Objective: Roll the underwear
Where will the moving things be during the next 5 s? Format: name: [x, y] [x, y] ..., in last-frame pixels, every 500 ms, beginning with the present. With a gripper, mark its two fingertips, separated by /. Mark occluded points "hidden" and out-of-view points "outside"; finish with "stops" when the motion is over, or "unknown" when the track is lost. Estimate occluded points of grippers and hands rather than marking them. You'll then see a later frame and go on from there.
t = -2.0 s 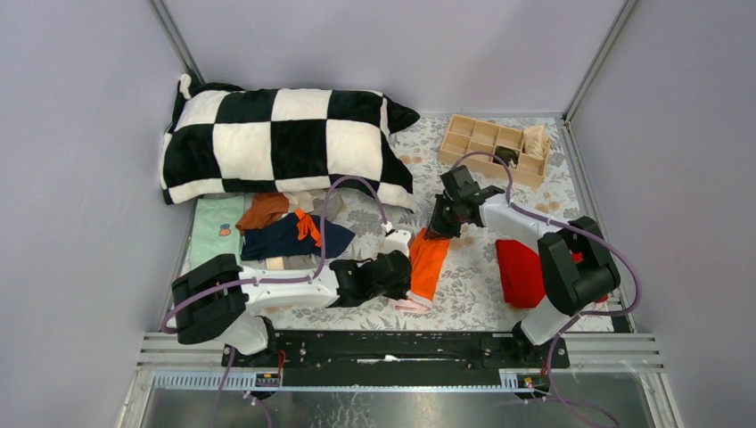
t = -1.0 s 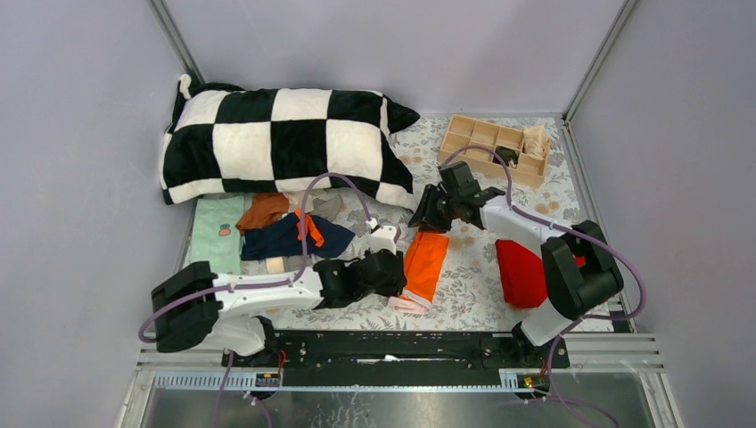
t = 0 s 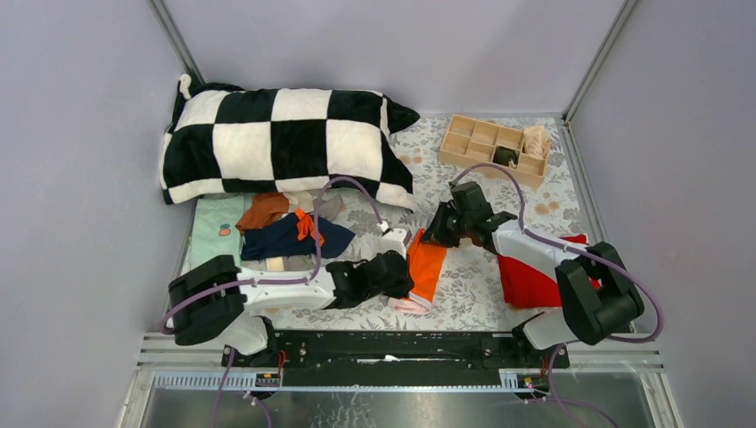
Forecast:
orange underwear with white trim: [419, 271] [419, 271] [419, 271] [420, 272] [423, 274] [430, 282] [436, 289] [437, 291] [434, 283] [429, 270] [420, 258]
robot's left gripper: [413, 282]/[413, 282] [410, 291]/[410, 291] [400, 273]/[404, 274] [376, 281]/[382, 282] [379, 286]/[385, 287] [391, 296]/[397, 298] [414, 326]/[419, 329] [414, 327]/[421, 329] [400, 299]/[407, 299] [389, 267]/[396, 266] [380, 245]/[389, 245]
robot's right gripper: [421, 240]/[421, 240] [418, 248]/[419, 249] [421, 214]/[425, 215] [407, 222]/[408, 222] [418, 232]/[419, 232] [449, 245]/[450, 245] [468, 261]/[471, 262] [472, 250]/[474, 250] [469, 250]/[472, 251] [467, 257]/[470, 257] [460, 273]/[463, 274]

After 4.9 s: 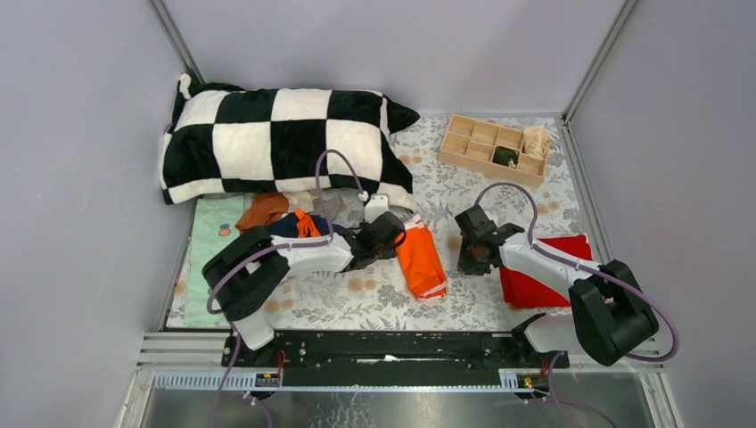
robot's left gripper: [383, 245]/[391, 244] [348, 242]/[365, 238] [336, 241]/[360, 234] [357, 284]/[381, 282] [380, 294]/[404, 292] [381, 292]/[405, 291] [382, 292]/[406, 290] [383, 296]/[406, 294] [382, 284]/[408, 284] [360, 272]/[389, 279] [348, 265]/[377, 275]
robot's right gripper: [462, 271]/[465, 272] [440, 278]/[443, 278] [438, 281]/[446, 283] [434, 285]/[453, 292] [429, 284]/[440, 290] [427, 283]/[441, 291] [418, 284]/[431, 290] [422, 294]/[428, 297] [423, 295]/[424, 296] [420, 291]/[421, 291] [416, 287]/[425, 291]

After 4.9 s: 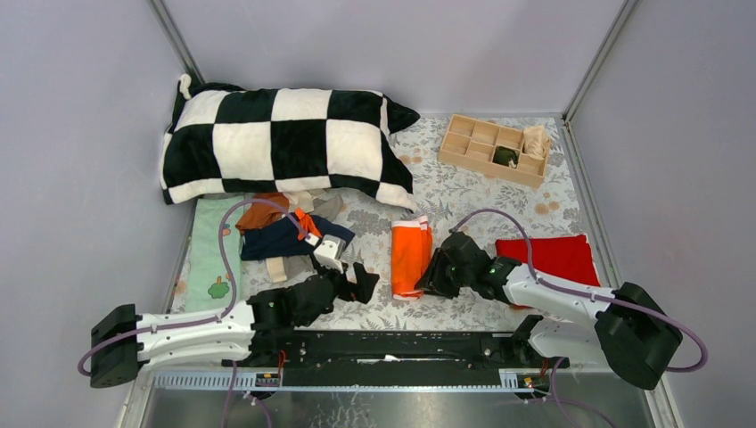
robot's right gripper: [416, 287]/[424, 291] [418, 288]/[431, 293] [411, 288]/[418, 291] [416, 277]/[429, 281] [425, 238]/[443, 225] [433, 251]/[447, 224] [426, 260]/[438, 233] [432, 297]/[430, 270] [422, 309]/[416, 287] [418, 307]/[411, 288] [418, 298]/[412, 284]

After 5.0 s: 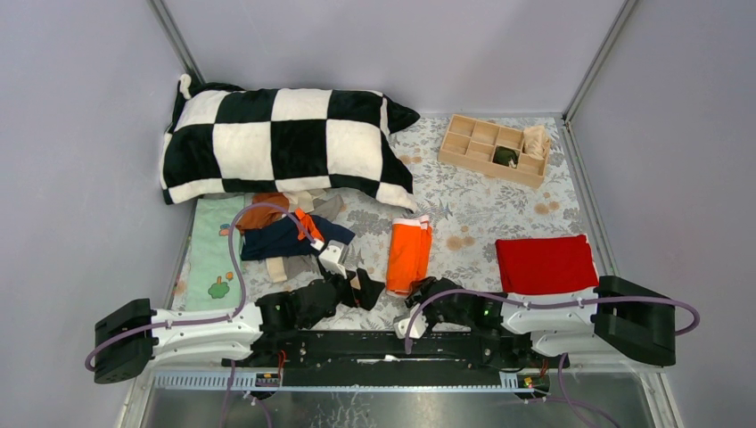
robot's left gripper: [357, 274]/[384, 284] [356, 276]/[383, 286] [356, 275]/[382, 284] [352, 273]/[377, 282] [353, 273]/[379, 281] [358, 266]/[384, 274] [361, 257]/[385, 264] [370, 255]/[392, 260] [379, 248]/[394, 253] [390, 252]/[396, 255] [396, 251]/[396, 251]
robot's right gripper: [417, 298]/[411, 284] [414, 294]/[411, 289] [411, 290]/[410, 290] [402, 282]/[402, 281] [400, 279]/[401, 278] [407, 278]/[407, 277] [403, 262]/[403, 262] stops

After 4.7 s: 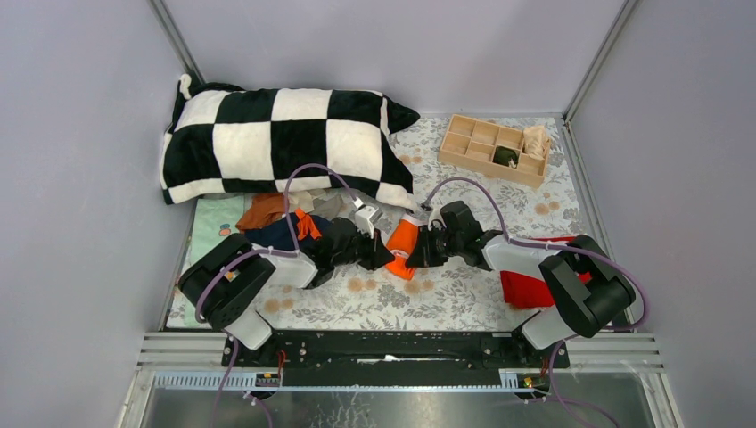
orange underwear with white trim: [404, 247] [412, 239] [419, 240] [423, 243] [425, 244] stops
robot's left gripper: [394, 254]/[394, 254] [401, 244]/[401, 244] [406, 244]/[406, 244] [412, 250]/[412, 250] [414, 249]/[414, 249] [415, 249]/[415, 249] [417, 250]/[417, 250] [418, 250]/[418, 250] [418, 250]/[418, 250] [418, 249]/[418, 249] [400, 243]/[407, 246]
robot's right gripper: [407, 264]/[408, 264] [413, 251]/[414, 251] [423, 248]/[423, 248] [426, 253]/[427, 253] [419, 252]/[445, 247] [426, 245]/[450, 226] [424, 285]/[422, 255] [434, 281]/[424, 256] [432, 279]/[421, 258] [428, 266]/[426, 262] [423, 261]/[423, 261]

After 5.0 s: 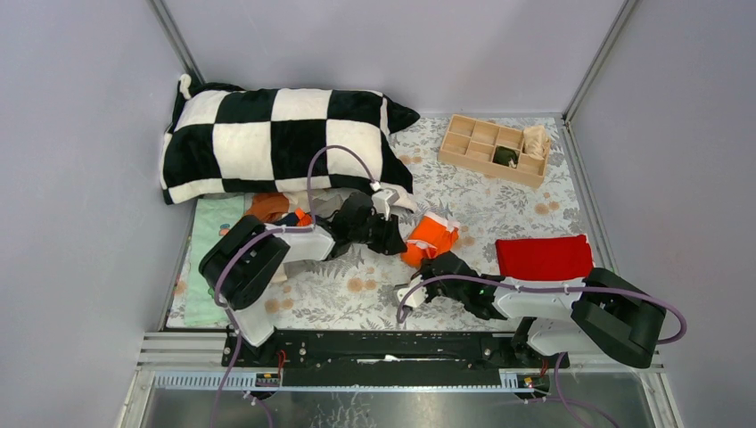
orange underwear with white trim: [430, 241] [415, 248] [399, 258] [386, 268] [384, 268] [383, 267] [385, 266] [387, 264] [390, 261] stops
robot's left gripper: [398, 242]/[406, 245] [365, 225]/[379, 226] [348, 250]/[362, 251] [355, 272]/[368, 273] [357, 264]/[371, 265] [357, 259]/[371, 260] [358, 260]/[372, 262] [363, 257]/[377, 259] [372, 240]/[386, 243] [374, 240]/[389, 244] [385, 245]/[388, 245]
robot's right gripper: [422, 260]/[422, 260] [416, 266]/[416, 266] [385, 291]/[385, 291] [383, 294]/[383, 294] [377, 292]/[377, 292] [376, 283]/[376, 283] [384, 279]/[384, 279] [391, 266]/[391, 266] [398, 258]/[398, 258] stops

